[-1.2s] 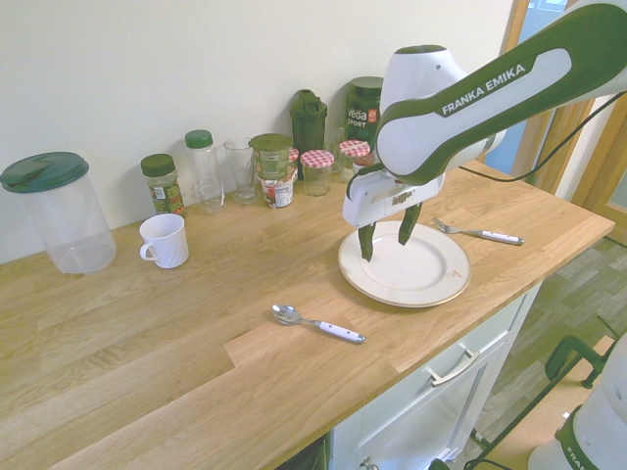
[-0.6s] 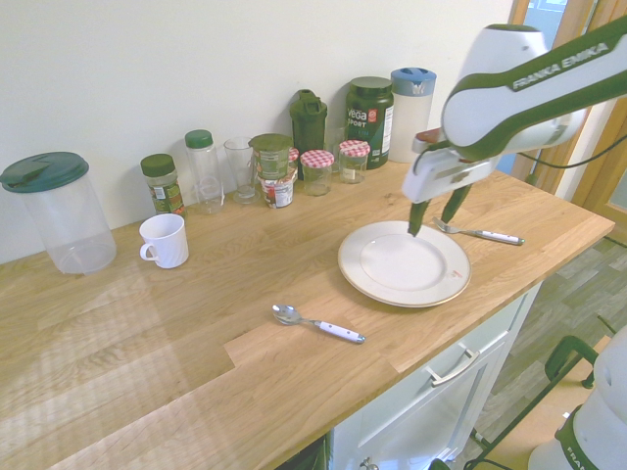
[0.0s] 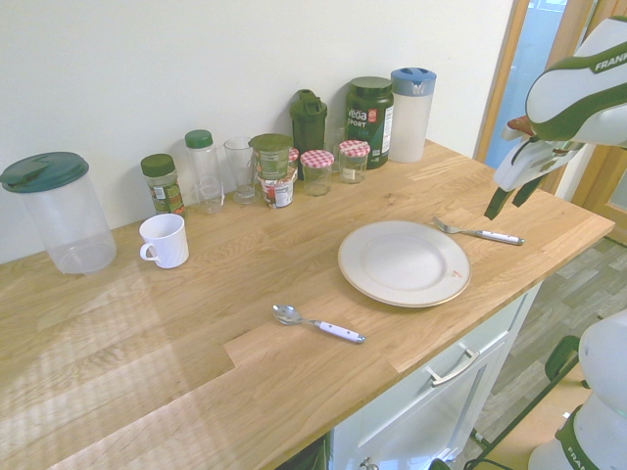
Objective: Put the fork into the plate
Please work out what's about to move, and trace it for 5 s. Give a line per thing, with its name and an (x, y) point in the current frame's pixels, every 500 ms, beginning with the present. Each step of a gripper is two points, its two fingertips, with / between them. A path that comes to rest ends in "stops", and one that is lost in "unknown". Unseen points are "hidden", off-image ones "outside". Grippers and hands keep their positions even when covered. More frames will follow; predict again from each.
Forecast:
white-handled fork: (479, 232) (479, 232) (479, 232) (479, 232) (479, 232) (479, 232) (481, 232) (483, 229) (486, 224) (484, 217) (448, 210)
robot gripper: (489, 218)/(515, 206) (489, 225)/(512, 211) (488, 233)/(508, 218) (483, 241)/(501, 226) (480, 243)/(498, 229) (482, 242)/(496, 230) (484, 239)/(491, 232) (486, 235)/(491, 230) (489, 231)/(493, 226) (487, 225)/(491, 219) (452, 217)/(456, 211)

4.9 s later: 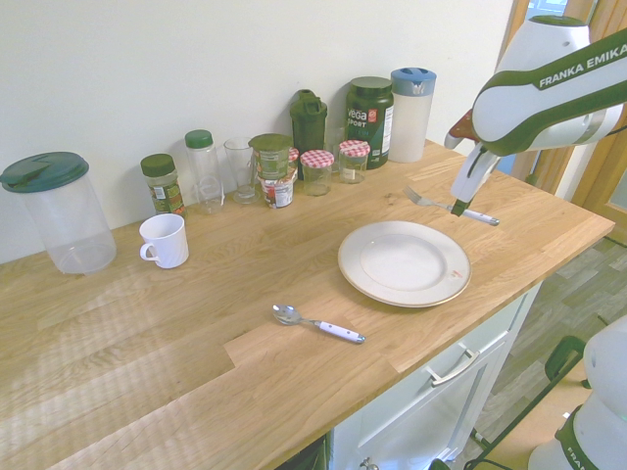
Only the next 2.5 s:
white-handled fork: (453, 208) (421, 223) (416, 231) (412, 238) (414, 243) (415, 248)
robot gripper: (456, 215)/(460, 210) (426, 230)/(430, 224) (421, 238)/(425, 232) (418, 245)/(423, 239) (420, 250)/(425, 244) (421, 254)/(430, 241)

